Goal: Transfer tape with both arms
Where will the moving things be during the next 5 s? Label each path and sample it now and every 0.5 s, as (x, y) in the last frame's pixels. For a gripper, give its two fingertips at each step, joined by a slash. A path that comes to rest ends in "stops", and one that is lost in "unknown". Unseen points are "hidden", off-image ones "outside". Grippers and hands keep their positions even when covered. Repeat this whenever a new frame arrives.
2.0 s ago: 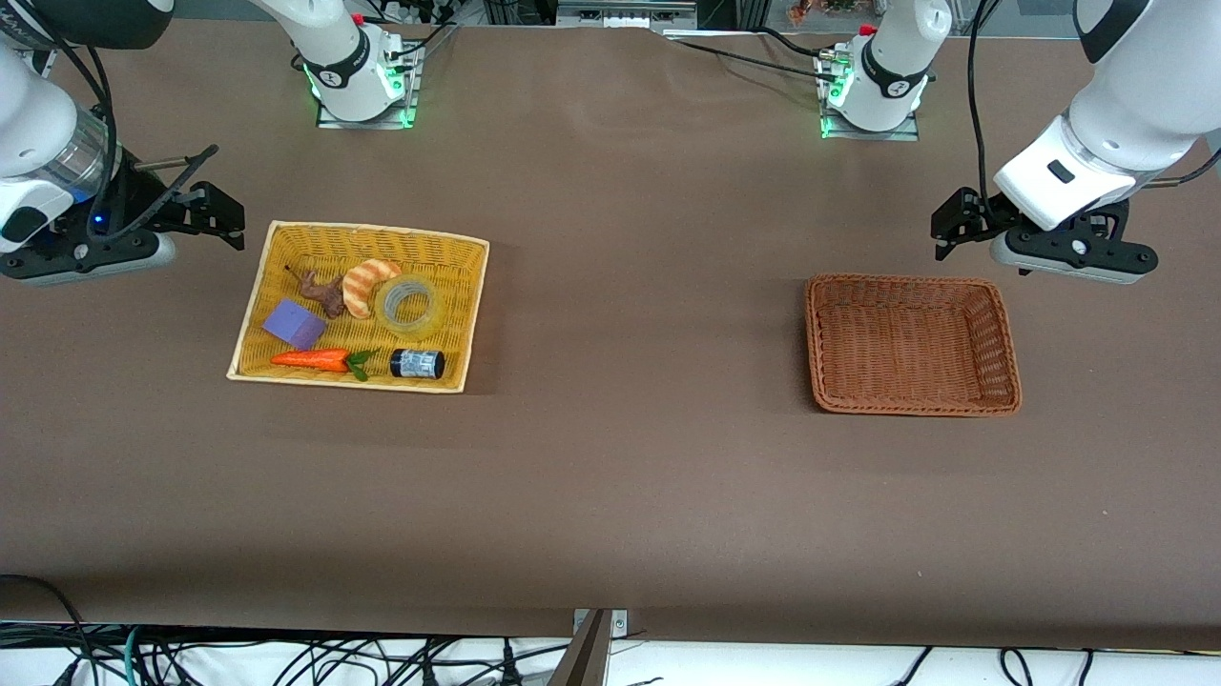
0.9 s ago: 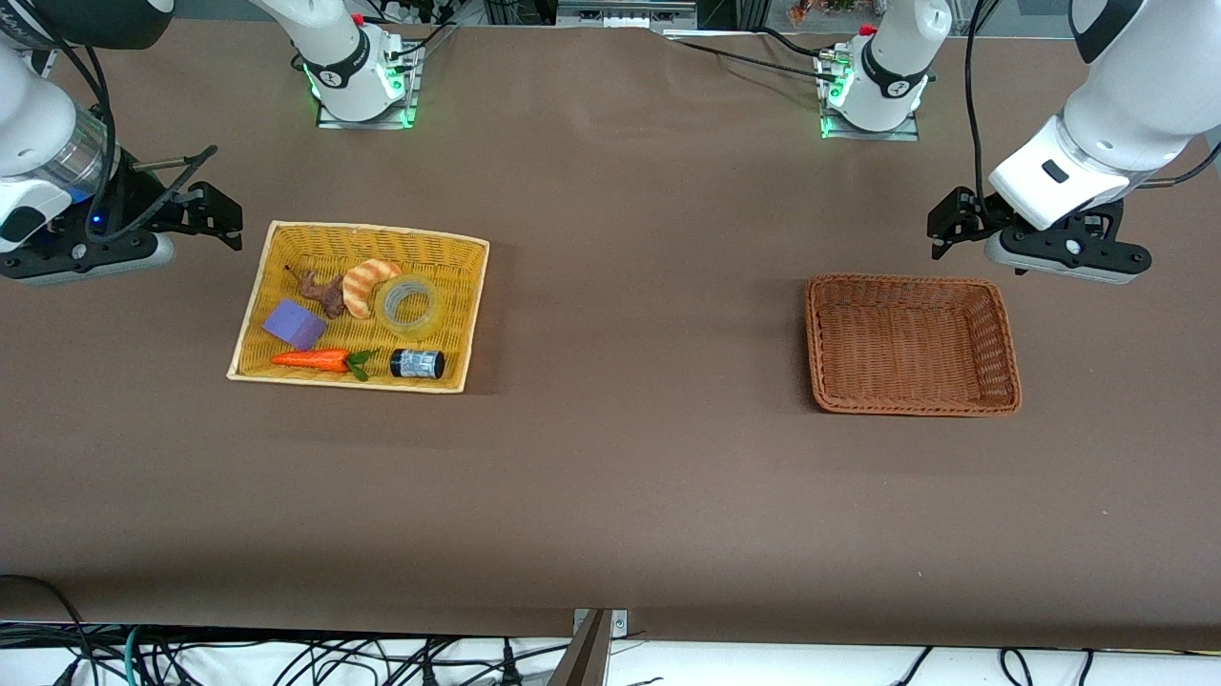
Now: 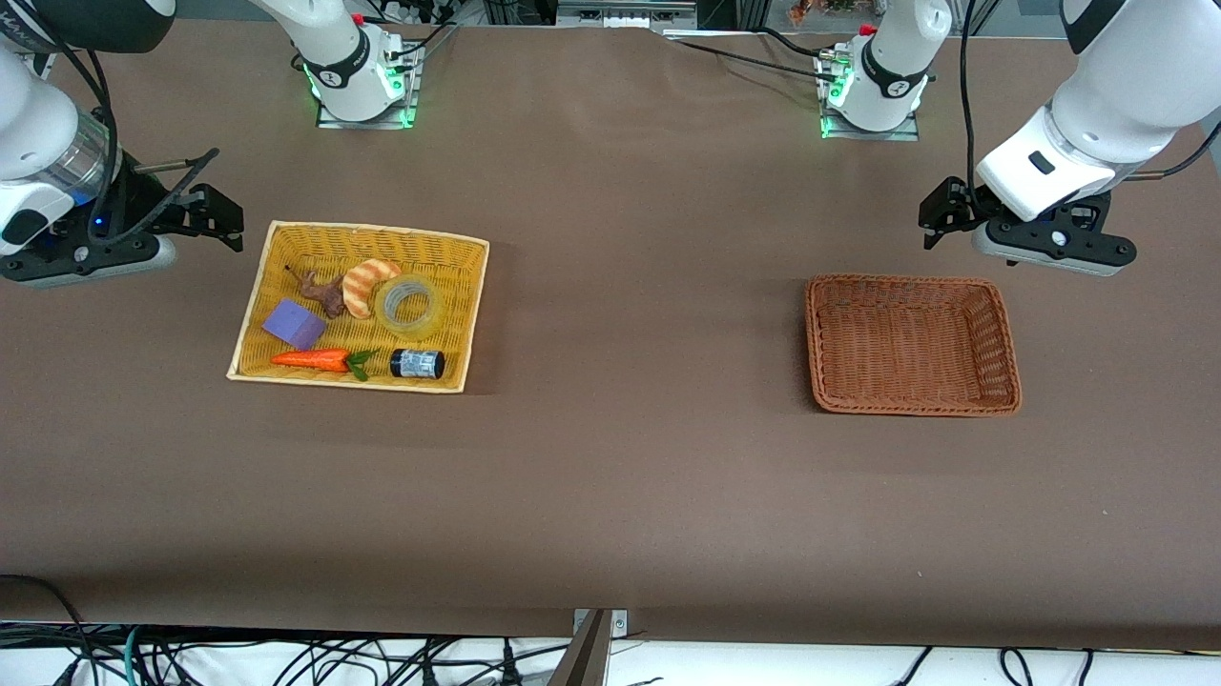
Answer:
yellow tape roll: (406, 303) (406, 303) (406, 303) (406, 303) (406, 303) (406, 303) (406, 303) (406, 303) (446, 298) (499, 292) (586, 285)
robot's right gripper: (158, 258)/(236, 245) (157, 258)/(235, 246) (165, 251)/(242, 237) (175, 247)/(250, 233) (192, 249)/(264, 234) (284, 295)/(342, 281) (339, 300)/(391, 288) (360, 318)/(403, 308) (384, 318)/(396, 315) (396, 323)/(409, 319) (543, 291)/(556, 289)

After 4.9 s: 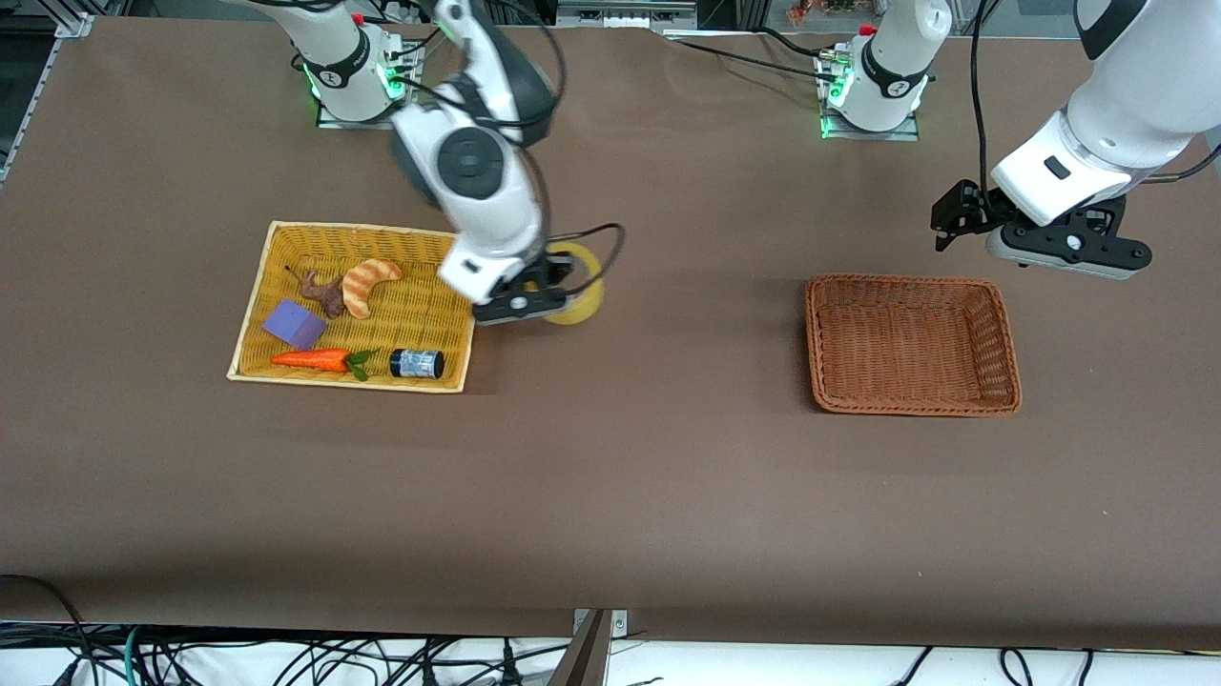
yellow tape roll: (568, 284) (681, 290) (694, 295) (691, 300) (691, 301) (691, 301) (691, 301) (691, 301) (691, 301) (692, 305) (753, 319)
robot's left gripper: (941, 243)/(1017, 258) (942, 243)/(1019, 257) (944, 243)/(1021, 257) (944, 243)/(1021, 257) (940, 243)/(1017, 258) (891, 268)/(958, 285) (760, 305)/(814, 314) (705, 296)/(754, 304) (694, 300)/(733, 308) (707, 312)/(718, 314) (763, 322)/(775, 323)
robot's right gripper: (519, 294)/(532, 292) (645, 291)/(657, 291) (661, 296)/(673, 296) (652, 298)/(678, 299) (582, 316)/(637, 319) (401, 338)/(468, 335) (239, 267)/(313, 260) (187, 250)/(261, 241) (160, 251)/(236, 245) (155, 252)/(231, 247) (139, 252)/(216, 249)

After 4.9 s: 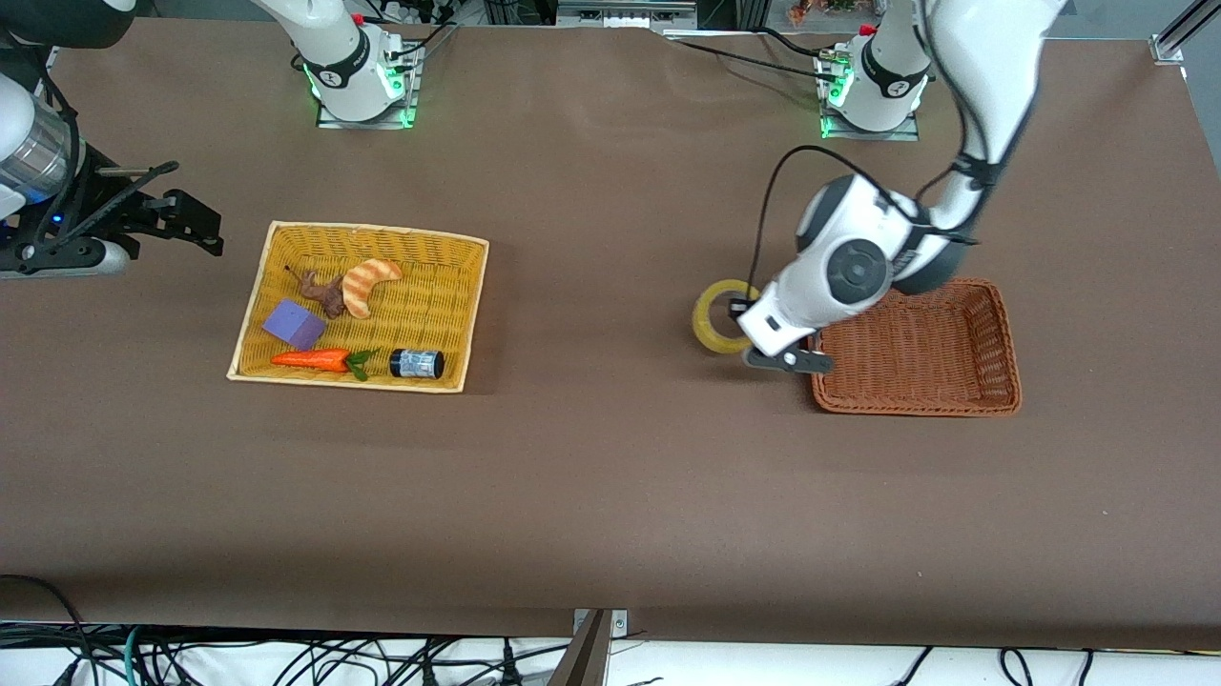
yellow tape roll: (727, 316) (894, 333) (902, 341) stops
robot's left gripper: (745, 319)/(758, 321) (911, 337)/(923, 341) (914, 344)/(935, 355) (917, 330)/(976, 362) (988, 324)/(1065, 352) (965, 249)/(1038, 271) (961, 230)/(1035, 251) (961, 226)/(1035, 246) (969, 227)/(1043, 246) (976, 234)/(1050, 252) (980, 246)/(1055, 264)

